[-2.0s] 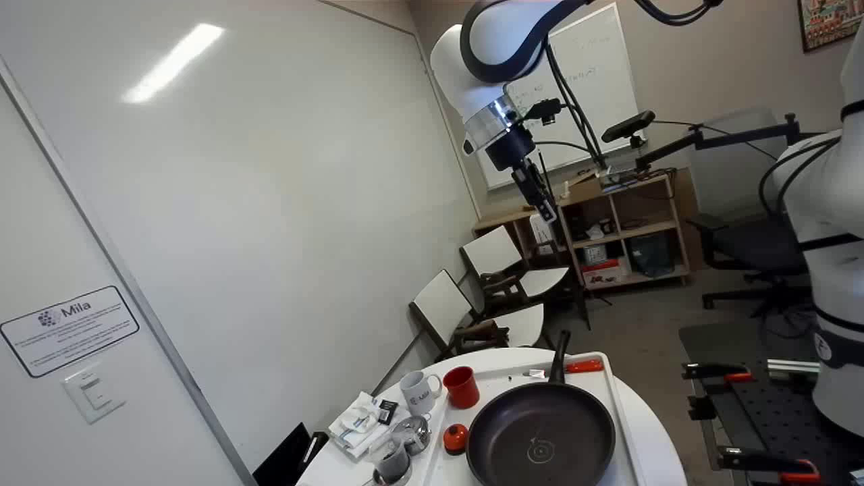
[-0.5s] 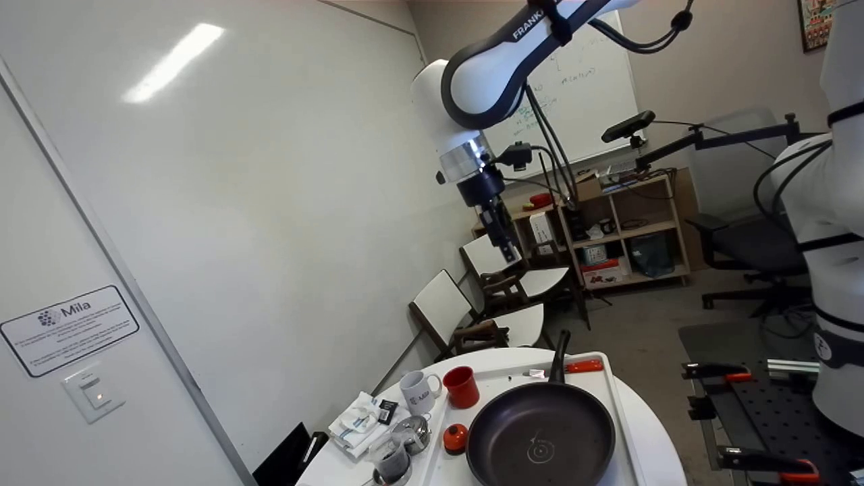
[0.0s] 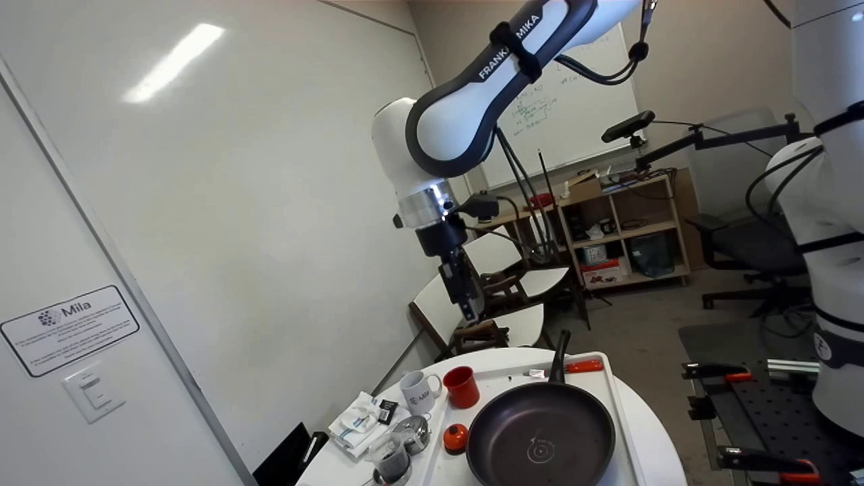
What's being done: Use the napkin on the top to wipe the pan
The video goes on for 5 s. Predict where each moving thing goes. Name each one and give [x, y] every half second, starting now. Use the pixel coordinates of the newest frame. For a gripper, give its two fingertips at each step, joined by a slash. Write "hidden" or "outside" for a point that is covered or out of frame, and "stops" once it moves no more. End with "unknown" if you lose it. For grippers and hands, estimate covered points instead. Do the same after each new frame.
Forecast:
gripper: [474, 297]/[472, 318] [441, 335]/[439, 362] [426, 367]/[422, 397] [424, 369]/[420, 399] [442, 410]/[439, 443] [436, 445]/[433, 481] [439, 481]/outside outside outside outside outside

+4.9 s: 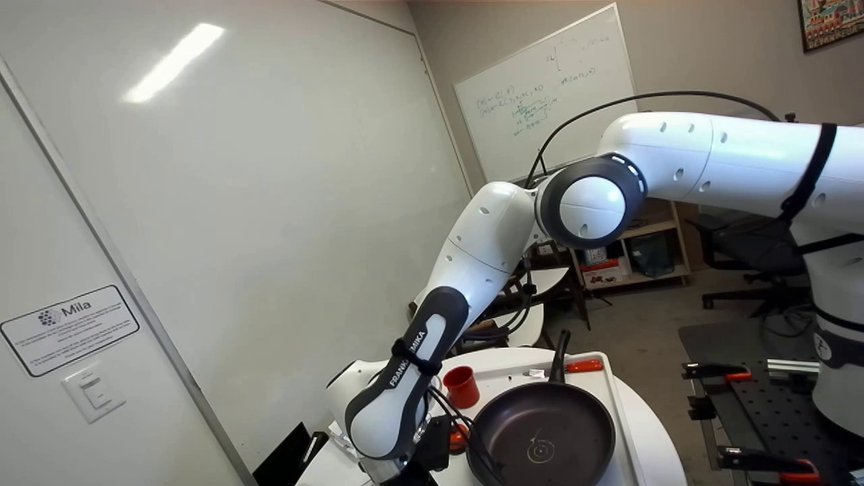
white napkin with red stripes: hidden hidden hidden hidden hidden hidden [494, 483] [513, 482] [520, 475] stops
black frying pan: [541, 432] [541, 432] [541, 432] [541, 432] [541, 432] [541, 432] [541, 432] [543, 431] [551, 421] stops
gripper: outside outside outside outside outside outside outside [500, 480]/outside [516, 455]/[516, 461] [517, 457]/[517, 463] [520, 463]/[521, 469]

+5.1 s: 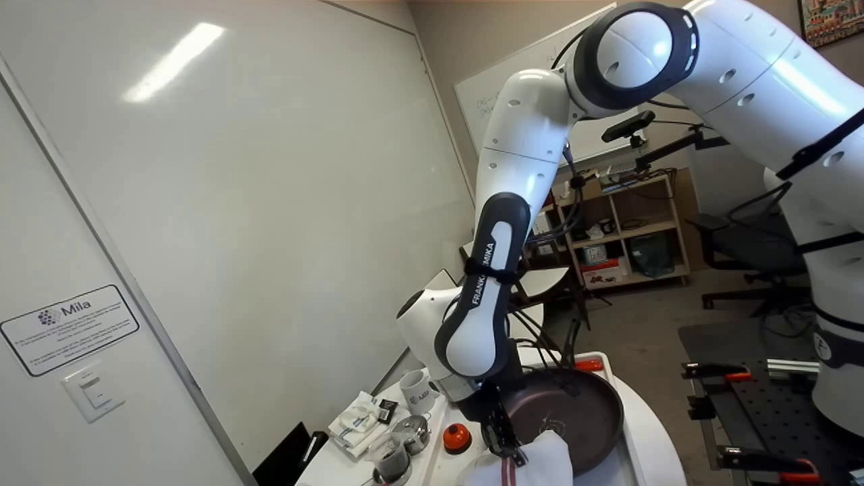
white napkin with red stripes: [525, 471] [535, 443] [556, 427] [549, 444] [545, 452] [543, 446] [542, 439] [542, 435] [545, 434] [534, 450] [519, 464]
gripper: [521, 456]/[522, 462] [531, 421]/[532, 426] [556, 406]/[556, 411] [563, 439]/[563, 445] [544, 460]/[543, 465] [537, 450]/[537, 456] [541, 434]/[539, 439] [549, 420]/[547, 423] [555, 415]/[552, 419] [536, 452]/[535, 457] [525, 474]/[525, 479]

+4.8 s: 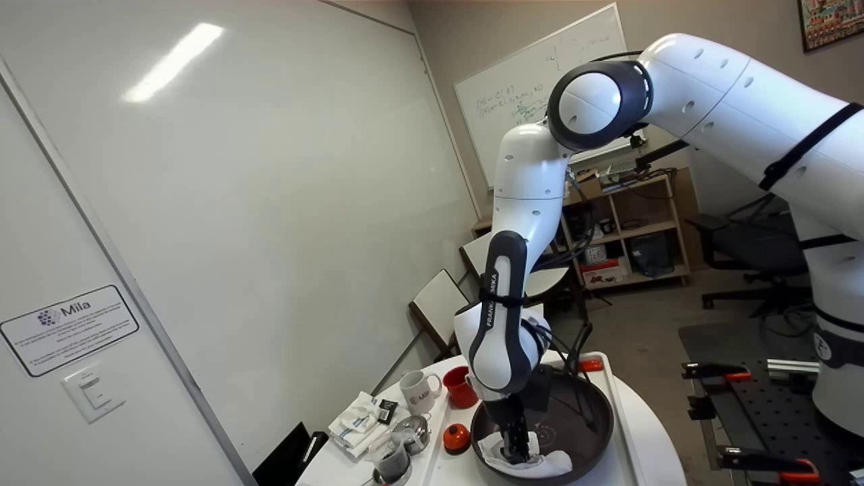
white napkin with red stripes: [522, 459] [515, 470] [511, 477] [511, 480] [524, 468] [538, 462] [540, 471] [543, 479] [549, 469] [559, 454] [563, 443]
black frying pan: [543, 423] [536, 431] [532, 436] stops
gripper: [528, 469]/[527, 474] [520, 481]/outside outside outside [529, 462]/[527, 466] [543, 458]/[541, 463] outside outside [564, 476]/[562, 481] [575, 455]/[573, 460] [579, 435]/[577, 441]

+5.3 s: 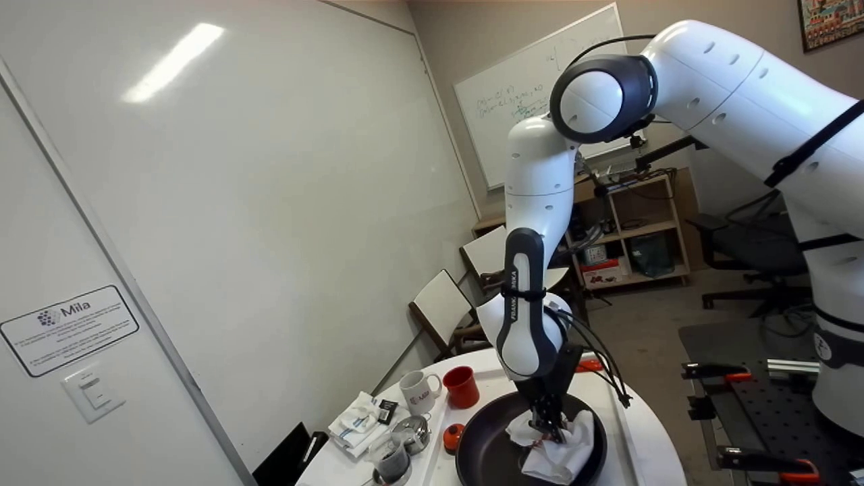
white napkin with red stripes: [555, 444] [526, 454] [517, 469] [526, 469] [546, 460] [560, 450] [549, 443] [522, 446] [502, 462] [489, 474] [479, 482]
gripper: [563, 435]/[561, 441] [531, 446]/[530, 451] [522, 481]/outside [538, 469]/[538, 475] [562, 447]/[562, 452] [566, 437]/[565, 442] [551, 427]/[551, 432] [523, 425]/[524, 431] [498, 441]/[500, 448] [496, 473]/[498, 480] [466, 485]/outside

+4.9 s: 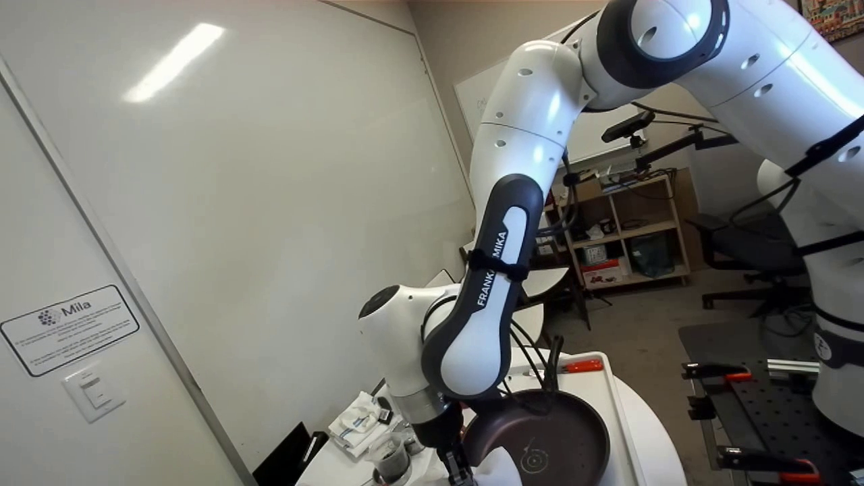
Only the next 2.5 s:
gripper: [470, 485]/outside outside outside outside outside outside

